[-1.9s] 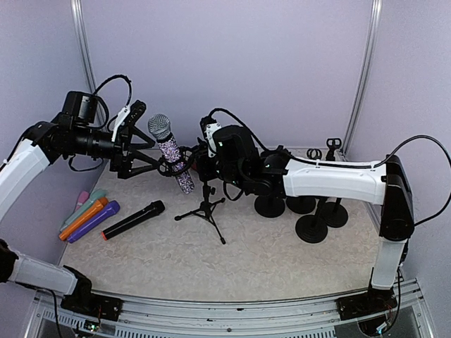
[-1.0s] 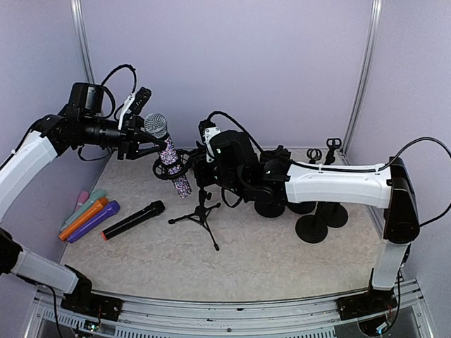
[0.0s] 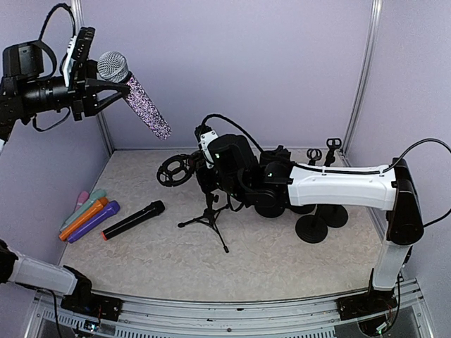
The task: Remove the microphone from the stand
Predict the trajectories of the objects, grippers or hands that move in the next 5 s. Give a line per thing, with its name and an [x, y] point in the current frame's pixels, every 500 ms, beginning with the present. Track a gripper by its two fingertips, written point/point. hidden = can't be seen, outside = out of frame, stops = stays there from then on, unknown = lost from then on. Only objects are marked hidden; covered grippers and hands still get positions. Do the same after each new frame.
glittery microphone: [133, 94] [128, 169] [125, 219] [125, 227] [126, 231] stops
black microphone with orange end: [133, 220] [133, 220] [133, 219] [131, 218] [129, 212] [127, 209] stops
robot's left gripper: [127, 76]/[129, 88] [128, 153]/[132, 163] [131, 211]/[135, 218] [137, 223]/[141, 230] [137, 220]/[143, 228] [139, 187]/[147, 203] [153, 178]/[155, 197] [160, 182]/[161, 200] [161, 181]/[162, 199] [144, 183]/[145, 200] [149, 185]/[151, 202]
robot's right gripper: [201, 164]/[207, 161] [206, 163]/[212, 161] [202, 159]/[223, 152] [219, 178]/[239, 171] [226, 202]/[241, 195] [225, 204]/[235, 199] [219, 204]/[224, 201] [216, 203]/[222, 200] [214, 202]/[219, 200] [207, 205]/[213, 203] [208, 204]/[211, 203]

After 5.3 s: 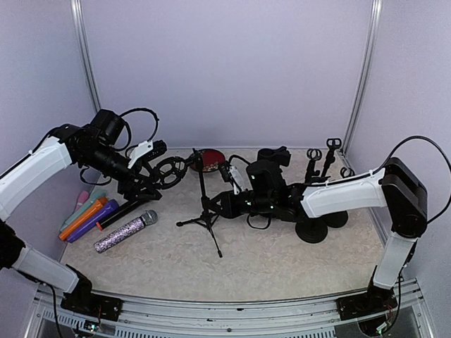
robot's left gripper: [158, 181]/[160, 197] [158, 176]/[162, 192] [145, 176]/[151, 192] [123, 187]/[134, 203] [101, 157]/[120, 172] [107, 163]/[124, 177] [109, 167]/[124, 181] [111, 171]/[125, 185] [111, 172]/[125, 186] [113, 174]/[126, 189] [115, 177]/[128, 192]
robot's right gripper: [207, 206]/[211, 205] [213, 206]/[218, 205] [213, 205]/[222, 201] [213, 200]/[237, 196] [211, 209]/[222, 212] [211, 205]/[218, 208] [214, 206]/[215, 206] [214, 200]/[220, 203] stops

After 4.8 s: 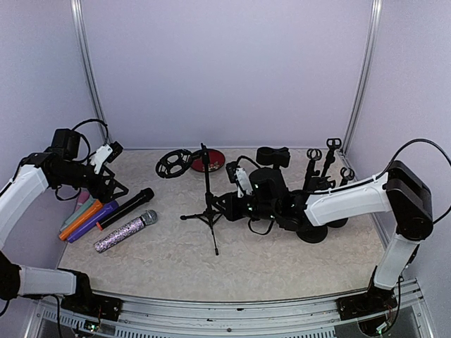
black tripod stand with shock mount: [197, 189] [197, 189] [197, 189] [197, 189] [196, 189] [194, 189] [194, 189] [194, 189] [195, 189] [198, 199] [199, 206]
robot's left gripper: [114, 176]/[127, 191] [116, 178]/[128, 193] [116, 181]/[128, 196] [117, 182]/[128, 198] [117, 182]/[128, 198] [120, 181]/[131, 197] stops
robot's right gripper: [214, 203]/[217, 202] [218, 205]/[222, 203] [220, 192]/[232, 191] [213, 201]/[220, 201] [211, 198]/[215, 199] [212, 199]/[214, 199] [211, 201]/[214, 200] [210, 203]/[214, 201] [211, 204]/[215, 200] [205, 199]/[229, 185] [213, 206]/[231, 203]

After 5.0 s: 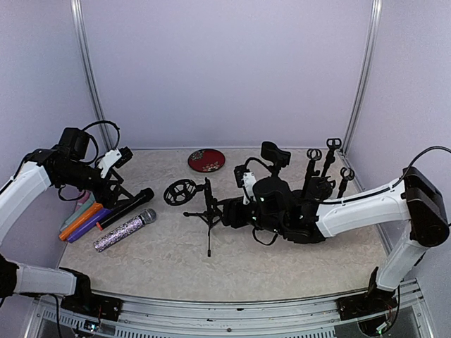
black tripod stand with shock mount: [199, 206] [199, 206] [195, 200] [190, 185] stops
black round-base stand: [316, 212] [316, 212] [316, 212] [316, 212] [316, 212] [316, 212] [320, 215] [332, 213] [337, 209] stops
robot's left gripper: [123, 182]/[133, 199] [123, 183]/[133, 200] [122, 183]/[133, 200] [122, 183]/[133, 201] [122, 182]/[134, 202] [122, 181]/[134, 200] [109, 188]/[129, 198] [109, 182]/[129, 187] [107, 178]/[128, 181] [106, 174]/[127, 176] [106, 190]/[128, 192]
robot's right gripper: [213, 206]/[231, 203] [203, 244]/[216, 238] [206, 224]/[207, 223] [201, 207]/[210, 204] [214, 208]/[243, 200] [279, 238]/[309, 233] [316, 210]/[343, 210] [341, 190]/[367, 197] [344, 181]/[371, 184] [339, 182]/[366, 182] [337, 182]/[362, 180]

